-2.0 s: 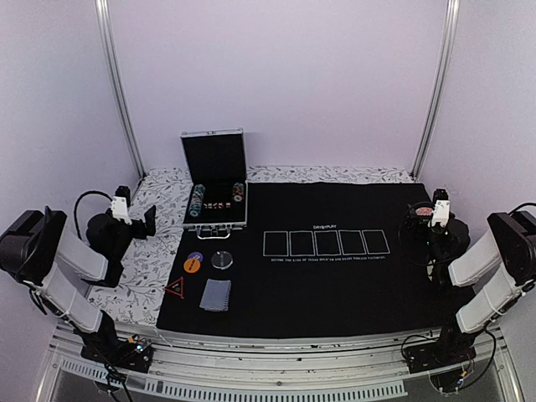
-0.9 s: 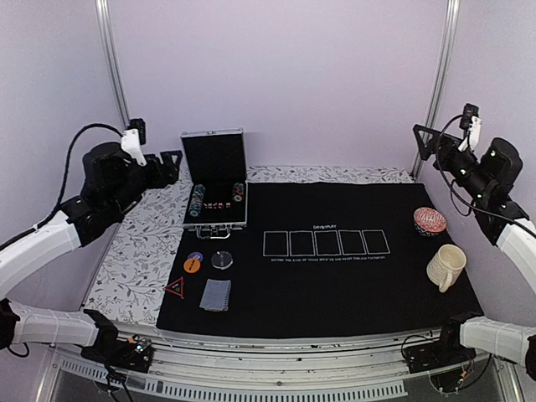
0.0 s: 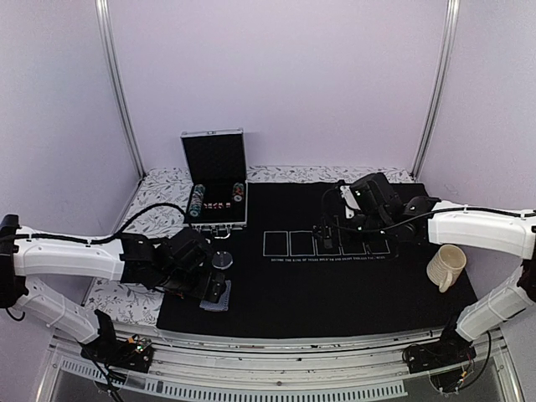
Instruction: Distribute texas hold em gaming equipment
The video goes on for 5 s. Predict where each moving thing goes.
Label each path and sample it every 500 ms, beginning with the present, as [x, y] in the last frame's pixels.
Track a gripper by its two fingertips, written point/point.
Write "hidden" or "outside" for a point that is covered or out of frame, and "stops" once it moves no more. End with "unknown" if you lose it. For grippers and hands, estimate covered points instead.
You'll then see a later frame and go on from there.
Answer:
left gripper: [214, 302]/[222, 284] [218, 307]/[227, 287] [224, 311]/[232, 291] [215, 305]/[224, 289] [206, 300]/[217, 287] [203, 305]/[214, 290] [203, 304]/[214, 290] [203, 303]/[214, 289] [196, 296]/[207, 279] [191, 264]/[198, 250] [188, 264]/[196, 249]
right gripper: [318, 244]/[315, 229] [317, 249]/[313, 234] [317, 255]/[312, 241] [282, 272]/[278, 258] [247, 288]/[244, 276] [232, 296]/[233, 288] [234, 300]/[233, 292] [237, 301]/[231, 295] [239, 288]/[238, 283] [224, 280]/[224, 275] [219, 279]/[220, 274]

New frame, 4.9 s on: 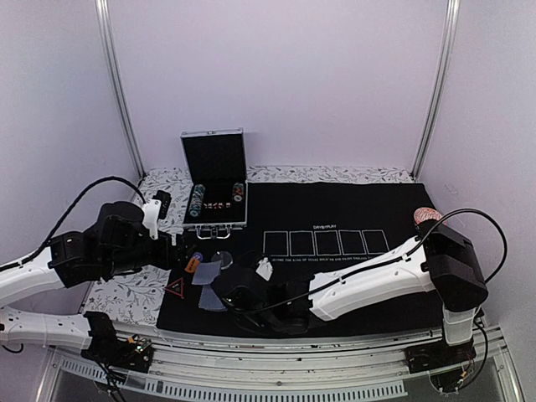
left gripper: [188, 263]/[196, 248] [188, 266]/[195, 250] [188, 270]/[196, 255] [188, 275]/[197, 259] [191, 289]/[199, 274] [194, 295]/[201, 282] [196, 297]/[204, 286] [200, 296]/[206, 287] [202, 296]/[208, 288] [201, 289]/[208, 279] [208, 274]/[216, 263]
right gripper: [218, 276]/[219, 271] [221, 287]/[223, 281] [221, 291]/[224, 283] [221, 295]/[224, 286] [234, 295]/[236, 282] [231, 292]/[230, 280] [226, 291]/[224, 278] [226, 292]/[222, 278] [224, 294]/[220, 278] [229, 288]/[224, 273] [253, 268]/[248, 252]

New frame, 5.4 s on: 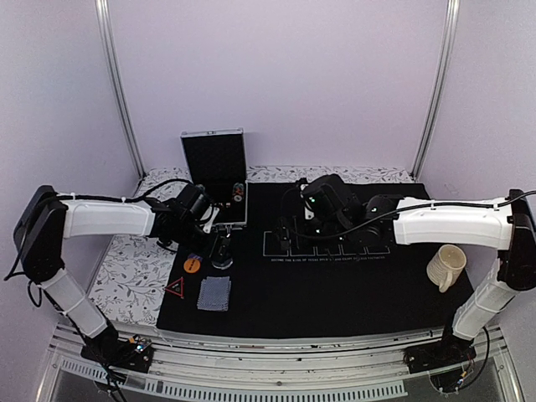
clear dealer button: [222, 260] hidden hidden hidden hidden hidden [338, 291] stops
left gripper: [219, 263]/[227, 252] [221, 268]/[229, 255] [220, 266]/[228, 255] [229, 260]/[237, 249] [299, 286]/[311, 276] [330, 302]/[347, 292] [281, 266]/[296, 252] [230, 258]/[242, 244] [192, 267]/[200, 255] [191, 270]/[199, 259] [190, 271]/[198, 260]
right gripper: [281, 248]/[276, 230] [288, 261]/[282, 244] [288, 261]/[282, 245] [296, 259]/[291, 243] [357, 235]/[353, 219] [379, 233]/[375, 217] [374, 237]/[371, 221] [367, 240]/[363, 225] [359, 244]/[355, 230] stops

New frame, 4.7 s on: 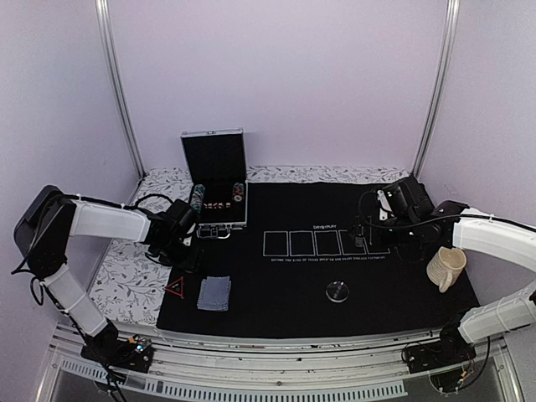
orange big blind button: hidden [189, 265] hidden [234, 246] [241, 241] [242, 238] [243, 237] [242, 238] [306, 218] [337, 217] [346, 220]
left gripper: [190, 271]/[198, 260] [190, 271]/[198, 260] [191, 268]/[199, 258] [215, 259]/[220, 250] [238, 251]/[239, 244] [239, 249]/[238, 243] [239, 249]/[237, 242] [239, 250]/[237, 243] [252, 249]/[246, 209] [215, 257]/[220, 234] [202, 262]/[210, 247]
right gripper: [355, 245]/[351, 231] [355, 245]/[351, 231] [355, 245]/[351, 231] [338, 232]/[335, 221] [291, 221]/[288, 215] [266, 227]/[263, 220] [249, 232]/[247, 224] [246, 235]/[244, 231] [311, 218]/[309, 213] [343, 217]/[341, 212] [351, 219]/[350, 215]

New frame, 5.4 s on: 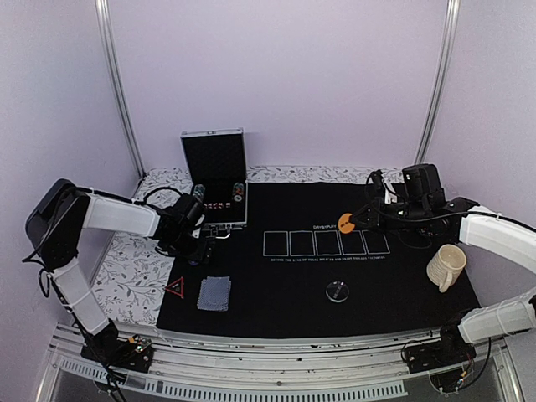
left gripper: [201, 264]/[209, 251] [198, 264]/[206, 252] [195, 265]/[202, 253] [194, 264]/[200, 254] [192, 265]/[198, 256] [194, 264]/[200, 255] [200, 259]/[205, 250] [203, 259]/[207, 251] [206, 260]/[210, 252] [208, 260]/[212, 252] [218, 253]/[223, 245]

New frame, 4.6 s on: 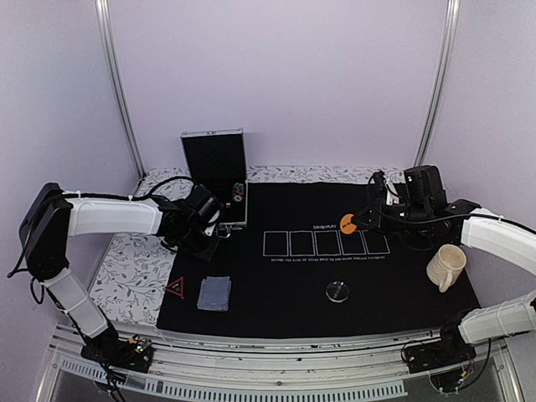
orange big blind button: [348, 224] [349, 224] [351, 224] [352, 224] [352, 224] [348, 213] [333, 195] [323, 195] [323, 210] stops
left gripper: [209, 260]/[213, 252] [221, 251]/[226, 243] [236, 247]/[242, 240] [250, 252]/[257, 244] [254, 256]/[264, 246] [256, 230]/[268, 215] [220, 236]/[230, 221] [195, 238]/[203, 224] [188, 233]/[197, 220] stops
right gripper: [353, 223]/[351, 219] [354, 223]/[352, 219] [355, 223]/[353, 219] [355, 223]/[354, 219] [356, 224]/[354, 219] [352, 212]/[350, 208] [336, 193]/[335, 190] [326, 193]/[325, 190] [328, 202]/[325, 197] [340, 207]/[335, 195] [365, 232]/[361, 218]

